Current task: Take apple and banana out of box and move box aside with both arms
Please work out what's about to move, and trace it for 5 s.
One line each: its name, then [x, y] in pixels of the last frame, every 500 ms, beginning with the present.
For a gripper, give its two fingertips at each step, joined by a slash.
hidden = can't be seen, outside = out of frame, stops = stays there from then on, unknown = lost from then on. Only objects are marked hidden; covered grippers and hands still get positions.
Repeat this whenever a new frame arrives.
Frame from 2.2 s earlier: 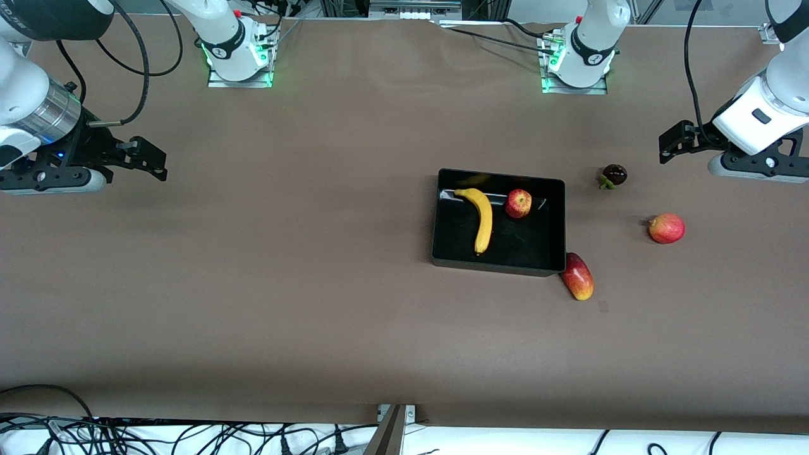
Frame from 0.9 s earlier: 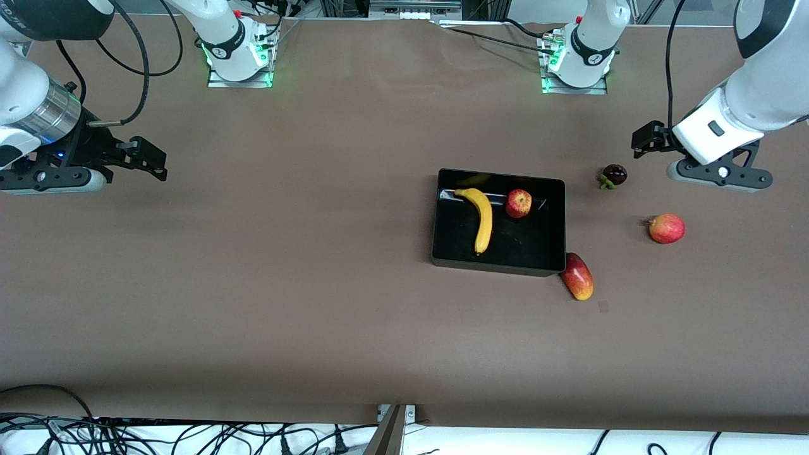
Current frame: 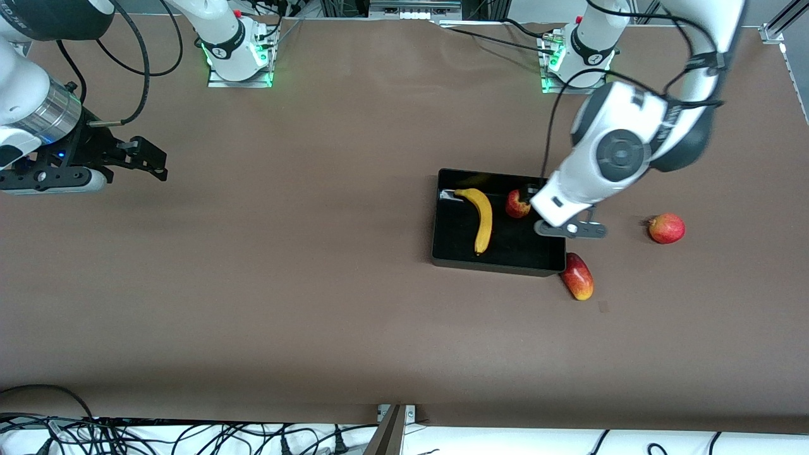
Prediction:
small red apple: [518, 202] hidden hidden hidden hidden hidden [587, 202] stops
robot's left gripper: [527, 200]/[566, 202] [503, 196]/[537, 199] [499, 197]/[531, 200] [504, 202]/[526, 204] [537, 192]/[563, 192] [598, 190]/[624, 194] [579, 195]/[601, 199] [573, 196]/[604, 202] [577, 197]/[614, 203] [519, 194]/[557, 199] [467, 205]/[502, 209]

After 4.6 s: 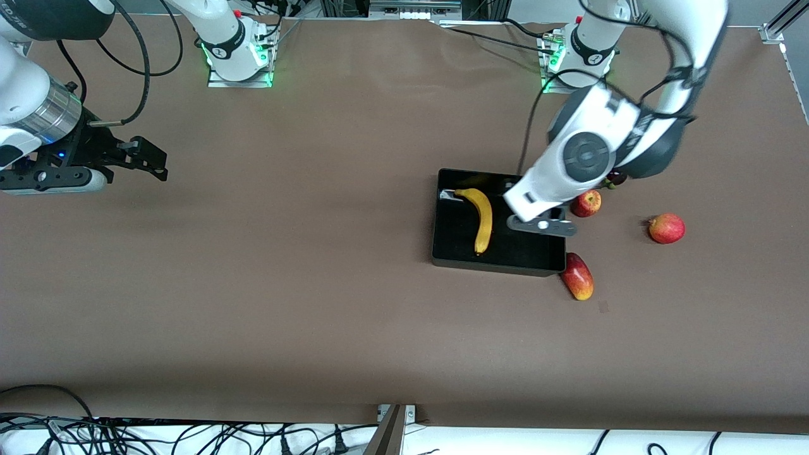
yellow banana: [480, 217] [480, 217] [481, 217] [485, 217] [489, 218] [506, 221] [559, 225] [629, 237] [618, 248] stops
robot's left gripper: [508, 195]/[546, 200] [466, 208]/[500, 212] [471, 213]/[504, 217] [474, 212]/[504, 216] [489, 216]/[501, 217] [506, 219]/[519, 220] [557, 220]/[572, 220] [628, 236]/[642, 238] [615, 249]/[627, 251] [614, 248]/[643, 256] [637, 233]/[677, 245]
robot's right gripper: [113, 179]/[163, 177] [113, 179]/[163, 177] [113, 179]/[163, 177] [113, 179]/[163, 177] [113, 179]/[163, 177] [113, 179]/[163, 177] [114, 179]/[163, 177] [123, 183]/[171, 179] [176, 179]/[222, 170] [283, 200]/[324, 195] [371, 204]/[406, 206]

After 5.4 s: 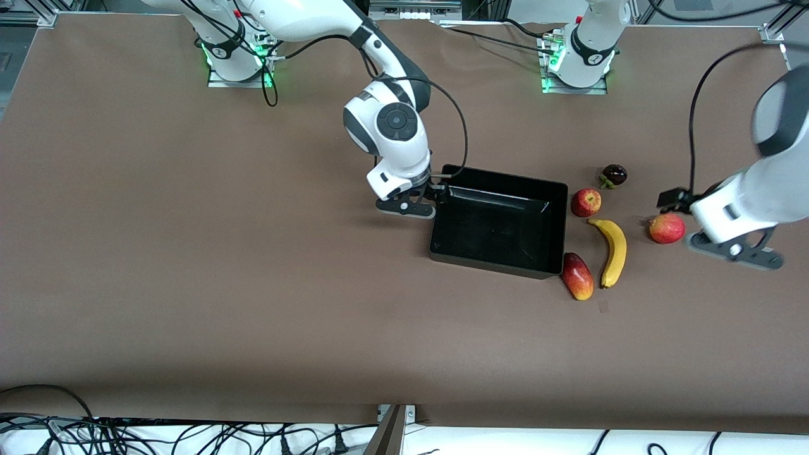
black rectangular box: [498, 221] [496, 221] [487, 223] [456, 241] [373, 257] [287, 262] [241, 256] [238, 249] stops
robot's left gripper: [663, 210]/[711, 223] [686, 181]/[736, 186] [686, 178]/[736, 176] [680, 173]/[730, 172] stops
robot's right gripper: [402, 199]/[436, 203] [418, 196]/[441, 199] [427, 202]/[429, 202] [394, 222]/[396, 222] [299, 249]/[300, 249] [220, 250]/[221, 249] [183, 245]/[184, 245] [183, 234]/[184, 234] [183, 234]/[184, 234] [175, 238]/[186, 236] [148, 234]/[187, 230]

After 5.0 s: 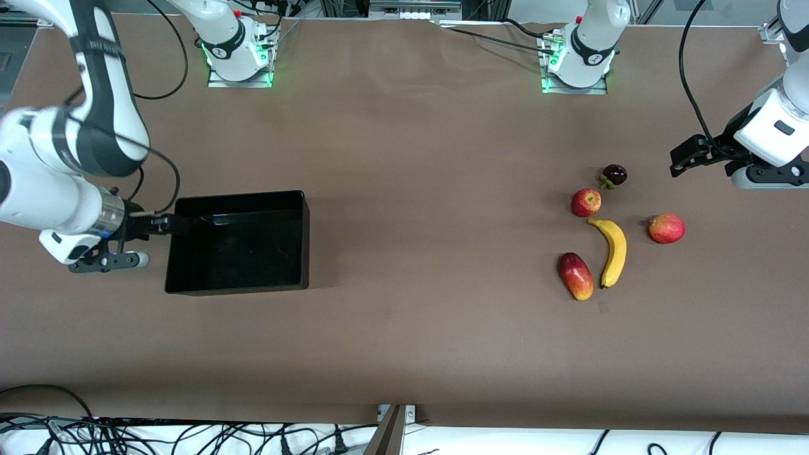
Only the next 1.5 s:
robot's right gripper: [149, 236]/[187, 232] [120, 191]/[165, 185] [111, 157]/[159, 150] [103, 159]/[153, 151]

